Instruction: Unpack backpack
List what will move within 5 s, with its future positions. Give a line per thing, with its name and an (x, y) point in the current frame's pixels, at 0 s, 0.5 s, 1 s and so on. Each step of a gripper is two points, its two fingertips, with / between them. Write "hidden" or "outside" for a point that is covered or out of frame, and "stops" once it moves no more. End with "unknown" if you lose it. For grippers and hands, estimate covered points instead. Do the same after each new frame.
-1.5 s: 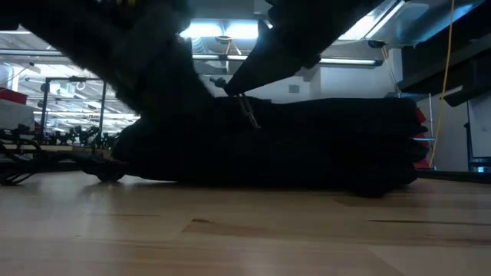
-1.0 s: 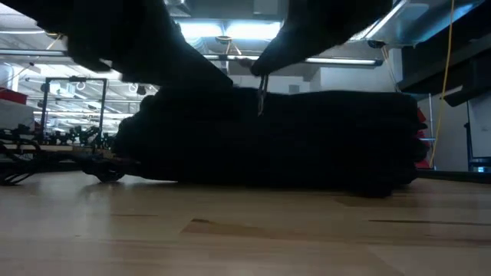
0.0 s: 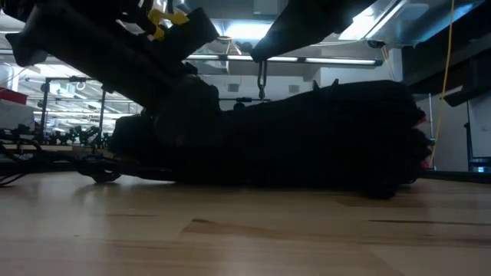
robot's left gripper: (232, 124)/(248, 142) (236, 129)/(241, 135) (239, 133)/(239, 134) stops
robot's right gripper: (253, 52)/(253, 52) (253, 51)/(253, 51) (272, 60)/(272, 60) (356, 83)/(356, 83) (337, 70)/(321, 56) (290, 96)/(284, 70) (275, 89)/(275, 80) (274, 89)/(274, 89) (333, 77)/(333, 77) (410, 84)/(410, 84) (449, 125)/(449, 125)

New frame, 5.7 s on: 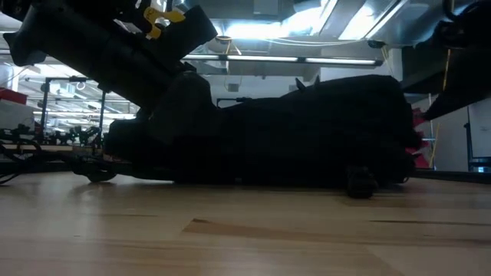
black backpack: (269, 138) (268, 140) (255, 139) (215, 134) (195, 131) (193, 129) (184, 122) (169, 111) (155, 100) (146, 87) (141, 84)
robot's left gripper: (238, 134)/(238, 135) (256, 119)/(265, 119) (292, 55)/(323, 47) (323, 39)/(354, 45) (269, 60)/(290, 92) (243, 70)/(258, 101) (253, 99)/(255, 103) (224, 58)/(224, 59) (174, 45)/(174, 45) outside outside
robot's right gripper: (428, 116)/(428, 116) (404, 114)/(404, 114) (385, 101)/(385, 101) (314, 100)/(314, 100) (265, 55)/(265, 55) (264, 49)/(264, 49) (263, 42)/(263, 42) (285, 66)/(285, 66) (325, 96)/(325, 96) (304, 125)/(304, 125) (271, 135)/(271, 135)

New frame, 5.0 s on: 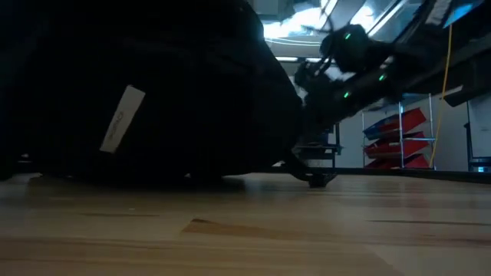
black backpack: (141, 84) (141, 87) (142, 89) (142, 92) (147, 101) (162, 118) (169, 124) (168, 127) (165, 138) (169, 143) (169, 143)
robot's left gripper: outside outside outside (183, 26)/(187, 24) (176, 37)/(181, 25) (254, 59)/(277, 58) outside (167, 63)/(146, 62) (188, 134)/(205, 148) (246, 90)/(262, 89) outside
robot's right gripper: (271, 135)/(271, 135) (234, 139)/(234, 139) (235, 141)/(236, 142) (270, 91)/(269, 100) (297, 18)/(283, 41) outside outside outside outside outside outside

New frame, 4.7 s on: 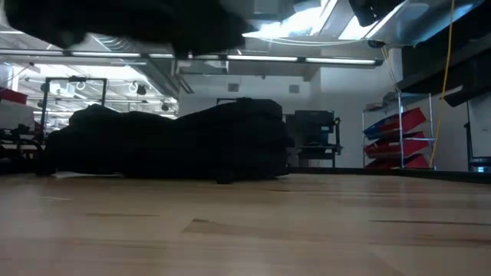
robot's left gripper: (245, 43)/(260, 32) (214, 2)/outside outside (169, 26)/(158, 1) (160, 17)/(160, 17) (155, 55)/(155, 55) (145, 59)/(145, 59) (119, 46)/(119, 46) (111, 48)/(111, 48) stops
robot's right gripper: outside outside outside/(342, 4) (366, 13)/(353, 25) outside/(385, 15) outside/(391, 13) (412, 1)/(393, 16) (412, 12)/(393, 25) (402, 28)/(387, 39) (394, 39)/(392, 40) (372, 69)/(372, 70)

